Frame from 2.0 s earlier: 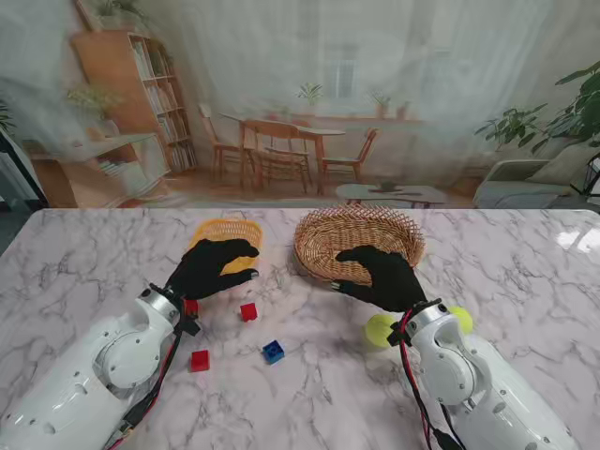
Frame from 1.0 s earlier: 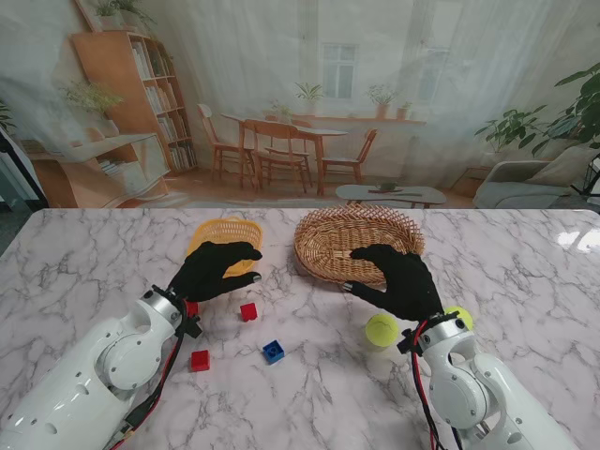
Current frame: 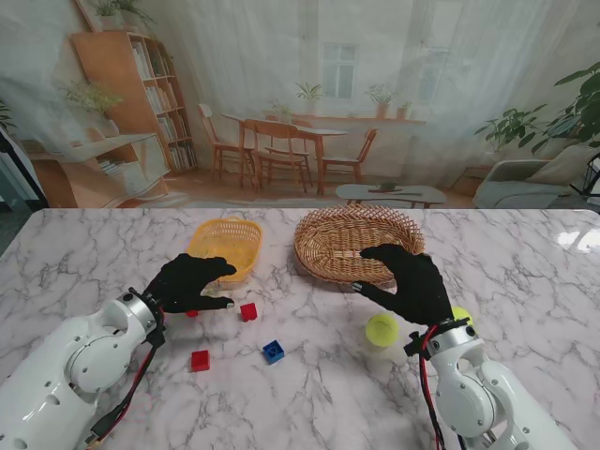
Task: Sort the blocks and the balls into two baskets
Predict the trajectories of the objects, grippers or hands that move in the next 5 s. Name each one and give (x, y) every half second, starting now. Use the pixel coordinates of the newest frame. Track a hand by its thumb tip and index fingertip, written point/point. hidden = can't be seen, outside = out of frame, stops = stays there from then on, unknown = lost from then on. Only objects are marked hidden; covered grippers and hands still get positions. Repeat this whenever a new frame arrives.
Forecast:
red block: (190, 307) (190, 307) (190, 307) (190, 307) (190, 307) (189, 306) (186, 302) (184, 285) (201, 246) (217, 234) (228, 245)
left black robot hand: (232, 304)/(234, 271) (216, 319)/(216, 290) (215, 319)/(216, 288) (205, 319)/(212, 289) (197, 319)/(207, 294) (194, 318)/(202, 298) (190, 312)/(199, 296) (187, 293)/(198, 280) (205, 255)/(213, 242) (221, 244)/(229, 232) (226, 250)/(232, 230)
right black robot hand: (353, 286)/(361, 253) (352, 287)/(358, 255) (349, 288)/(355, 257) (348, 288)/(354, 257) stops

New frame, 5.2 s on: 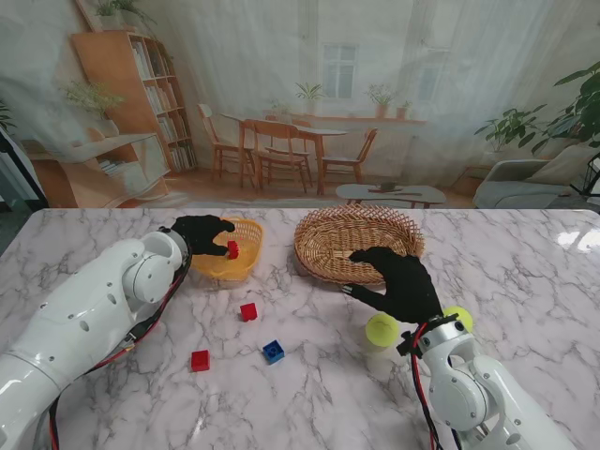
red block: (232, 249) (223, 262) hidden (223, 262) stops
red block: (248, 312) (248, 312) (248, 312) (248, 312) (248, 312) (248, 312) (248, 312) (247, 313) (246, 315) (246, 311) (245, 298)
left black robot hand: (228, 252)/(233, 229) (233, 252)/(241, 226) (246, 286)/(254, 259) (261, 313)/(272, 287) (262, 327)/(274, 296) (258, 331)/(268, 301) (254, 332)/(262, 305) (250, 329)/(260, 306) (247, 325)/(258, 310) (246, 319)/(258, 308) (248, 305)/(258, 295)

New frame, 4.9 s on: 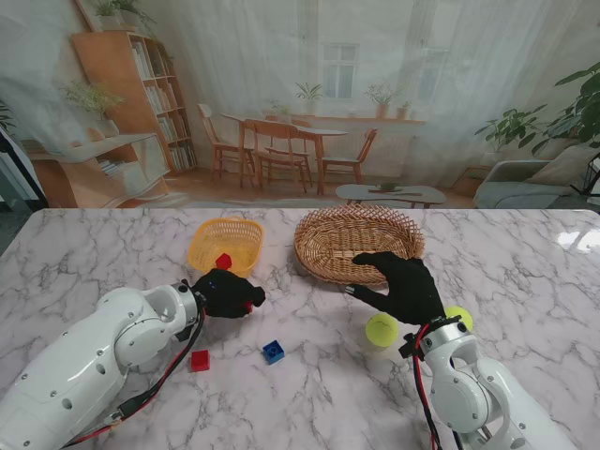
red block: (246, 305) (245, 269) (233, 244) (238, 261) (236, 265) stops
left black robot hand: (248, 312)/(259, 303) (247, 276)/(257, 266) (237, 250)/(246, 241) (239, 255)/(244, 238) (240, 260)/(246, 233) (247, 269)/(260, 235) (261, 304)/(284, 266) (270, 348)/(299, 305) (270, 359)/(300, 318) (271, 369)/(299, 332) (270, 365)/(295, 335)
right black robot hand: (346, 290)/(352, 261) (346, 290)/(352, 261) (347, 290)/(354, 260) (347, 290)/(354, 260) (347, 290)/(354, 261) (348, 289)/(356, 261) (354, 288)/(362, 260) (359, 288)/(367, 259) stops

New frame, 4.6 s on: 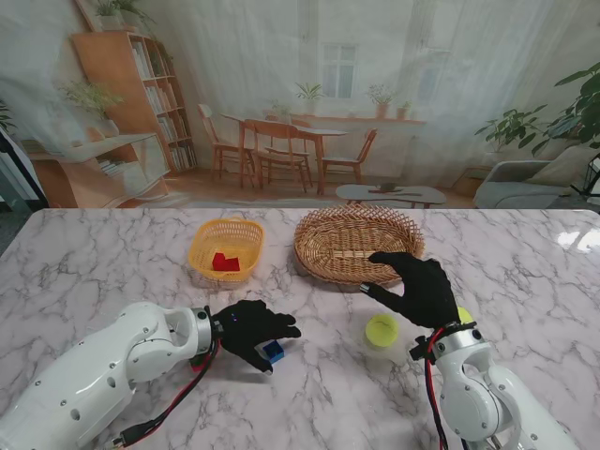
blue block: (273, 352) (274, 351) (275, 350) (276, 349) (276, 349) (275, 343) (271, 309) (256, 270) (236, 252) (228, 255) (237, 253)
left black robot hand: (271, 371)/(299, 335) (269, 363)/(294, 335) (268, 356)/(290, 337) (267, 354)/(289, 338) (267, 352)/(288, 339) (267, 346)/(287, 333) (264, 313)/(281, 300) (248, 274)/(264, 260) (230, 259)/(241, 243) (222, 258)/(233, 235) (216, 262)/(226, 235)

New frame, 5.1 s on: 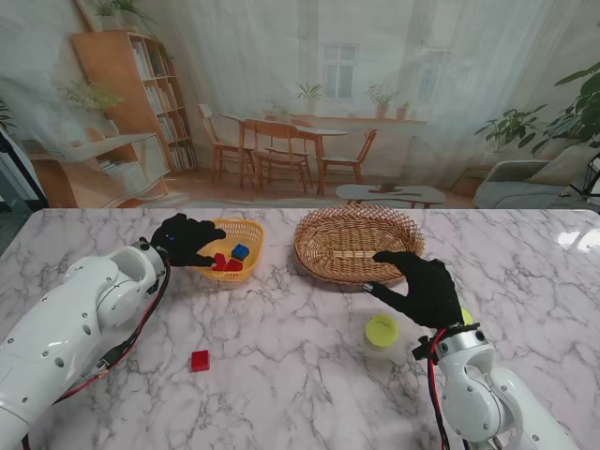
red block: (200, 361) (200, 361) (200, 361) (200, 361) (200, 361) (200, 359) (201, 356) (202, 349) (198, 337) (200, 306) (210, 270)
left black robot hand: (215, 263)/(225, 235) (201, 281)/(215, 249) (186, 311)/(200, 274) (191, 344)/(204, 300) (199, 368)/(210, 318) (202, 372)/(211, 326) (203, 370)/(212, 332) (202, 362)/(212, 336) (197, 349)/(208, 324) (199, 318)/(209, 293) (209, 283)/(218, 259)

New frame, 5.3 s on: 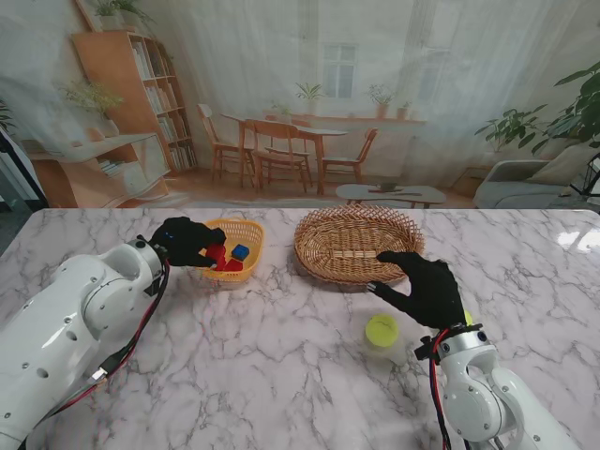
red block: (216, 251) (220, 253) (226, 260) stops
left black robot hand: (215, 264)/(223, 240) (219, 257)/(227, 231) (224, 253)/(231, 225) (227, 241)/(232, 215) (238, 236)/(243, 207) (250, 258)/(251, 233) (251, 273)/(250, 249) stops
right black robot hand: (367, 286)/(377, 257) (368, 286)/(377, 257) (368, 286)/(378, 258) (368, 286)/(378, 258) (368, 286)/(378, 258) (368, 286)/(378, 259) (367, 285)/(378, 259) (378, 288)/(387, 262) (416, 299)/(430, 270) (429, 317)/(446, 284) (425, 326)/(442, 295)

